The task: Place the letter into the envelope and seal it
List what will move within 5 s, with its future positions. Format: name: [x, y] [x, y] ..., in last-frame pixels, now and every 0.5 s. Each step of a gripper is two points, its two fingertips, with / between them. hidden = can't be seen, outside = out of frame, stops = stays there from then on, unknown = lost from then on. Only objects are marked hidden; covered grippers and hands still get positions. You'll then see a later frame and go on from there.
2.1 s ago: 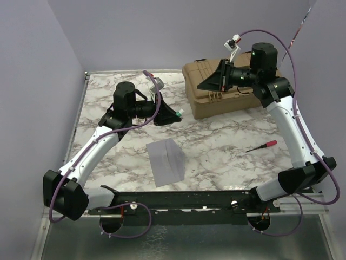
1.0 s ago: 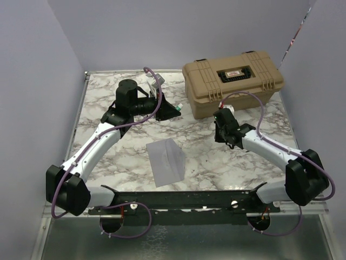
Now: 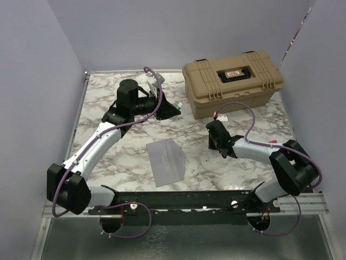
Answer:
green and white glue stick: [177, 108] [177, 105] [177, 101] [178, 95] [175, 88] [173, 84] [173, 86] [176, 91] [177, 92] [170, 81] [165, 76]
robot's left gripper: [180, 111]/[181, 112] [180, 110]/[181, 111] [180, 104]/[181, 105] [182, 94]/[183, 95] [178, 83]/[179, 82] [178, 83]/[179, 83] [177, 84]/[178, 84] [180, 91]/[181, 92] [183, 95]/[184, 96] [171, 75]/[171, 75] [168, 71]/[168, 71]
robot's right gripper: [211, 142]/[217, 142] [209, 140]/[219, 140] [197, 119]/[207, 118] [185, 94]/[192, 94] [175, 96]/[180, 95] [170, 96]/[174, 97] [170, 95]/[171, 96] [175, 104]/[175, 104] [181, 112]/[179, 106] [174, 98]/[183, 89] [171, 86]/[181, 75]

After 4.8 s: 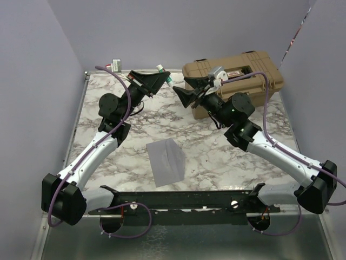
green and white glue stick: [165, 76] [165, 76] [165, 75] [165, 74] [166, 68] [169, 67] [162, 62] [159, 62] [162, 67] [162, 68] [162, 70]
robot's left gripper: [168, 72]/[169, 72] [168, 71]/[169, 71] [168, 71]/[169, 71] [168, 71]/[169, 70] [168, 64]/[169, 64] [173, 66]/[174, 67] [162, 58]/[163, 59] [162, 59]/[162, 60] [165, 64]/[165, 65] [165, 65]/[165, 66] [165, 68]/[165, 69]
robot's right gripper: [173, 86]/[183, 78] [170, 84]/[177, 76] [167, 85]/[173, 78] [168, 81]/[171, 78] [171, 75]/[171, 75] [181, 75]/[181, 75] [193, 67]/[193, 68] [183, 77]/[194, 57] [166, 78]/[170, 68] [166, 77]/[170, 68] [168, 75]/[169, 74]

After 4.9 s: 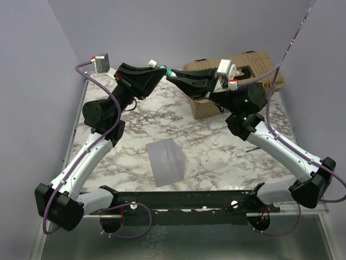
green and white glue stick: [162, 69] [161, 73] [162, 75] [165, 76] [166, 77] [167, 76] [168, 75] [171, 75] [184, 73] [183, 76] [182, 79]
robot's left gripper: [165, 67]/[166, 68] [165, 70]/[165, 72] [166, 72]/[166, 74] [169, 74]/[168, 75] [169, 75]/[169, 76] [168, 73]/[168, 74] [169, 73]/[168, 75] [171, 67]/[170, 71] [172, 69]/[169, 67] [175, 73]/[172, 70] [176, 77]/[173, 74]
robot's right gripper: [169, 74]/[169, 73] [170, 77]/[170, 77] [174, 76]/[171, 75] [178, 88]/[189, 67] [169, 86]/[178, 66] [166, 78]/[169, 70] [167, 76]/[169, 73] [174, 76]/[175, 73] [187, 75]/[188, 71] [185, 81]/[186, 77] [185, 80]/[185, 77]

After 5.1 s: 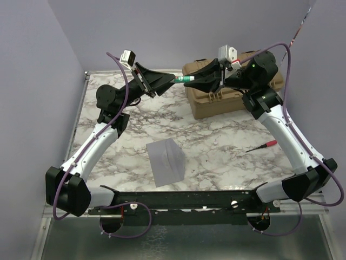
green and white glue stick: [182, 79] [180, 83] [180, 83] [180, 82] [180, 80] [180, 79] [180, 79] [183, 69] [180, 97] hidden hidden
robot's left gripper: [176, 78]/[174, 75] [177, 81]/[176, 78] [176, 81]/[176, 79] [176, 79]/[175, 77] [176, 79]/[175, 77] [177, 79]/[176, 78] [177, 78]/[176, 77] [180, 88]/[173, 77] [164, 111]/[168, 107] [149, 133]/[151, 132] [157, 147]/[157, 147]
robot's right gripper: [185, 81]/[185, 78] [183, 84]/[183, 81] [183, 92]/[184, 78] [182, 90]/[182, 74] [180, 86]/[180, 71] [176, 84]/[177, 72] [175, 81]/[175, 77] [178, 71]/[179, 67] [180, 84]/[183, 82] [162, 149]/[164, 147] [163, 159]/[166, 158]

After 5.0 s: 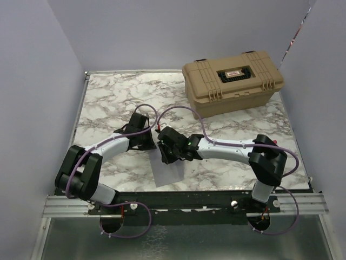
grey paper envelope: [166, 161] [167, 161] [168, 160] [169, 158] [168, 159] [168, 159] [170, 156] [170, 156] [171, 152] [171, 150] [170, 149]
robot's left gripper: [157, 147]/[157, 147] [158, 147]/[158, 147] [158, 147]/[158, 147] [159, 145]/[159, 145] [159, 144]/[159, 144] [159, 144]/[159, 144] [160, 142]/[160, 142] [159, 141]/[159, 141] [160, 139]/[160, 139] stops
robot's right gripper: [163, 159]/[166, 158] [164, 158]/[167, 157] [165, 156]/[168, 155] [164, 153]/[167, 151] [165, 158]/[168, 157] [166, 155]/[169, 153] [166, 150]/[169, 148] [167, 158]/[170, 156] [171, 153]/[174, 152] [166, 142]/[169, 141] [168, 151]/[171, 150]

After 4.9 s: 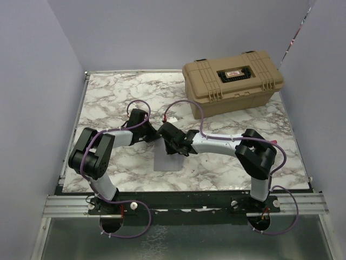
robot's left gripper: [161, 137]/[161, 137] [161, 136]/[161, 136] [161, 136]/[161, 136] [161, 135]/[161, 135] [161, 134]/[161, 134] [161, 134]/[161, 134] [162, 132]/[162, 132] [157, 138]/[165, 133] [154, 139]/[166, 132] [149, 138]/[163, 133] [153, 140]/[164, 137]
robot's right gripper: [168, 150]/[171, 149] [170, 144]/[173, 144] [169, 147]/[172, 146] [171, 150]/[174, 149] [170, 137]/[173, 136] [175, 143]/[178, 142] [174, 136]/[177, 135] [201, 134]/[204, 135] [213, 129]/[215, 131] [211, 129]/[213, 131] [212, 128]/[217, 135]

